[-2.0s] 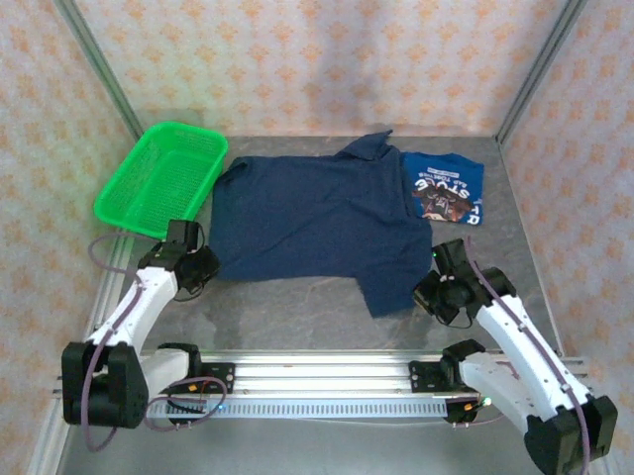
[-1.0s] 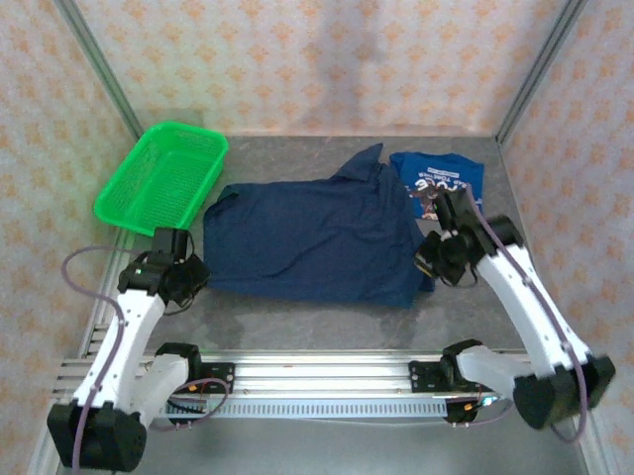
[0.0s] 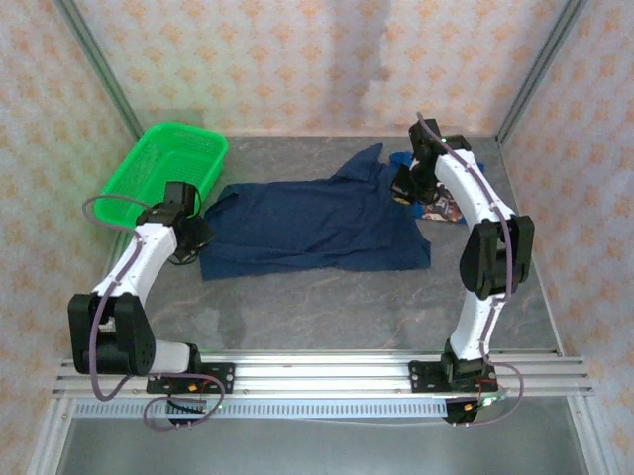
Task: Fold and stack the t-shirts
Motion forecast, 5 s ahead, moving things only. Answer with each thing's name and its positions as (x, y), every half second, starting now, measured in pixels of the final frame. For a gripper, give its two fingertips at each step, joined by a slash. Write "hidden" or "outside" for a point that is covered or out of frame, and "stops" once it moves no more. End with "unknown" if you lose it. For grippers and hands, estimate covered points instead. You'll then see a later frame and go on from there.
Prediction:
robot's left gripper: (199, 245)/(199, 245) (203, 237)/(203, 237) (204, 230)/(217, 220) (189, 230)/(211, 209) (205, 282)/(220, 267) (208, 276)/(219, 266) (203, 272)/(204, 271) (193, 280)/(212, 263) (209, 244)/(232, 230) (198, 253)/(222, 239) (192, 261)/(217, 247)
robot's right gripper: (400, 200)/(400, 200) (396, 190)/(396, 190) (384, 181)/(395, 186) (402, 186)/(424, 201) (409, 253)/(424, 266) (414, 243)/(421, 249) (427, 255)/(427, 255) (421, 253)/(435, 264) (390, 253)/(400, 262) (387, 245)/(393, 250) (376, 216)/(376, 216)

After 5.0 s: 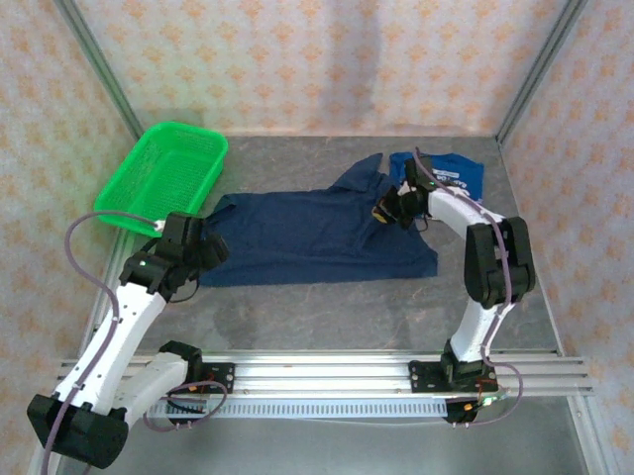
navy blue t-shirt: (318, 233) (319, 231) (319, 230) (319, 230) (327, 238) (333, 248) stops
robot's left gripper: (192, 261)/(217, 248) (194, 274)/(219, 262) (201, 285)/(225, 273) (217, 281)/(240, 270) (202, 303)/(223, 289) (208, 282)/(231, 268) (227, 244)/(255, 235) (223, 246)/(252, 237) (222, 250)/(251, 242) (222, 256)/(250, 247) (217, 277)/(245, 266)
robot's right gripper: (376, 215)/(376, 215) (350, 199)/(352, 201) (359, 196)/(371, 207) (406, 253)/(415, 262) (427, 269)/(436, 278) (420, 234)/(437, 248) (397, 214)/(409, 218) (396, 219)/(406, 223) (396, 219)/(403, 221) (401, 216)/(401, 216) (413, 213)/(413, 213)

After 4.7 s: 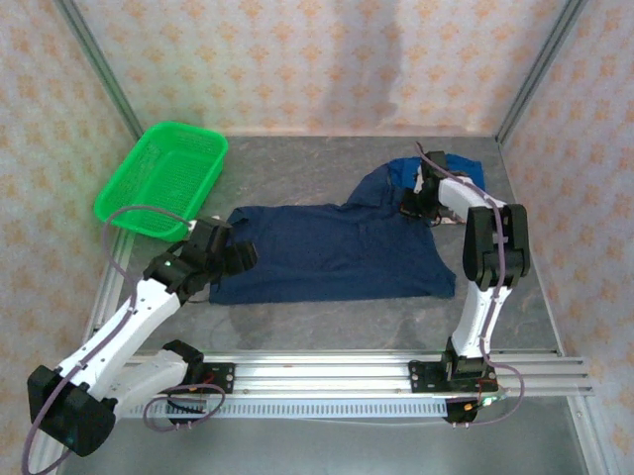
navy blue t-shirt: (333, 248) (333, 248) (333, 248) (333, 248) (334, 254) (335, 260) (336, 266) stops
robot's left gripper: (220, 262)/(248, 253) (214, 278)/(242, 268) (217, 269)/(244, 257) (232, 262)/(250, 253) (238, 274)/(238, 274) (234, 290)/(234, 289) (216, 234)/(237, 219) (218, 230)/(238, 222) (233, 220)/(254, 219) (238, 228)/(255, 232) (244, 230)/(244, 230)
robot's right gripper: (405, 214)/(405, 214) (412, 212)/(418, 214) (399, 221)/(419, 235) (392, 254)/(398, 258) (395, 259)/(395, 259) (405, 281)/(407, 283) (381, 214)/(392, 226) (375, 211)/(387, 223) (373, 209)/(392, 225) (376, 211)/(395, 227) (378, 210)/(397, 227)

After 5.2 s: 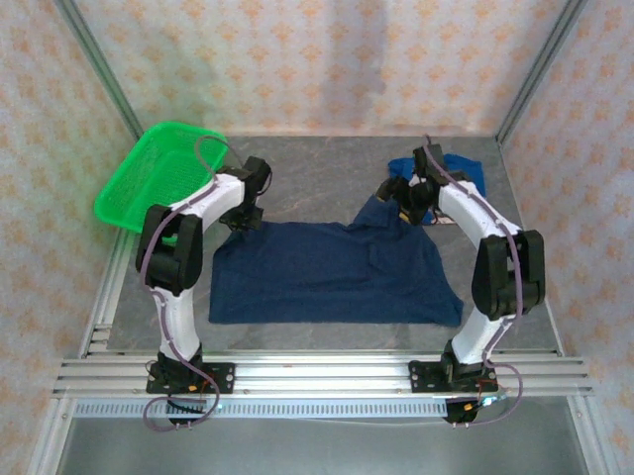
robot's left gripper: (240, 226)/(240, 226) (226, 209)/(226, 209) (228, 213)/(228, 213) (228, 215)/(228, 215) (228, 217)/(228, 217) (228, 217)/(228, 217) (230, 221)/(230, 221) (231, 233)/(231, 233) stops
robot's right gripper: (381, 198)/(400, 214) (379, 191)/(394, 202) (374, 219)/(385, 229) (376, 220)/(385, 229) (381, 214)/(381, 214) (369, 199)/(369, 199) (331, 180)/(332, 181) (340, 156)/(349, 164) (359, 173)/(371, 176) (363, 177)/(374, 179) (369, 175)/(370, 175)

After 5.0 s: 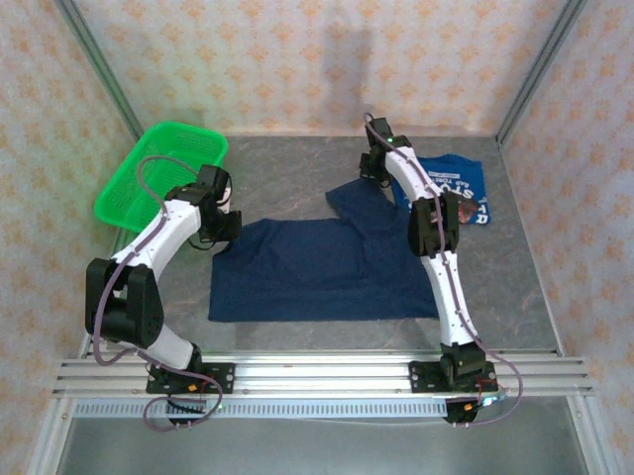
navy blue t-shirt: (334, 263) (334, 260) (335, 256) (334, 260) (332, 263) (333, 268) (335, 276) stops
robot's left gripper: (232, 235)/(232, 235) (228, 225)/(228, 225) (223, 214)/(223, 214) (211, 212)/(211, 212) (207, 221)/(207, 221) (206, 225)/(206, 225) (202, 245)/(202, 245) (204, 262)/(204, 262) (190, 259)/(220, 253) (241, 223)/(273, 223) (242, 241)/(275, 245)
robot's right gripper: (368, 176)/(372, 177) (372, 164)/(372, 164) (391, 143)/(391, 143) (403, 158)/(403, 158) (430, 187)/(430, 187) (439, 211)/(439, 211) (443, 246)/(443, 246) (442, 275)/(442, 275) (437, 271)/(452, 282) (397, 247)/(412, 254) (387, 252)/(397, 255)

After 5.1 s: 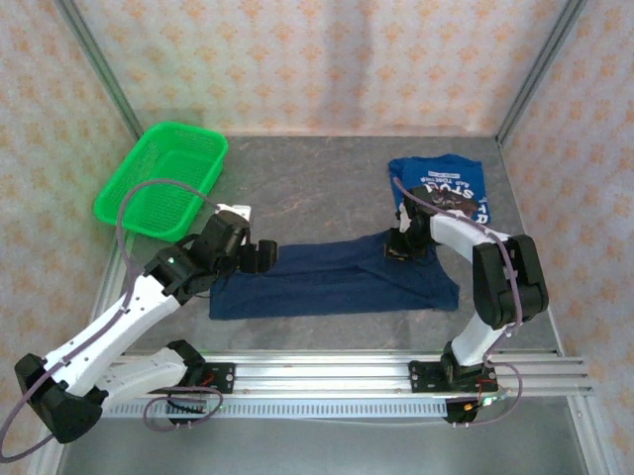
robot's left gripper: (237, 244)/(270, 247) (232, 252)/(265, 255) (229, 253)/(264, 255) (225, 257)/(260, 258) (224, 261)/(259, 262) (230, 264)/(265, 266) (237, 270)/(271, 270) (244, 272)/(276, 272) (251, 273)/(283, 274) (259, 265)/(290, 266) (258, 252)/(289, 251)
robot's right gripper: (390, 255)/(394, 255) (395, 247)/(395, 247) (391, 252)/(403, 253) (389, 253)/(396, 253) (392, 255)/(392, 255) (386, 251)/(399, 250) (384, 259)/(391, 258) (388, 258)/(388, 258) (374, 276)/(374, 276) (369, 271)/(381, 273) (392, 267)/(405, 274)

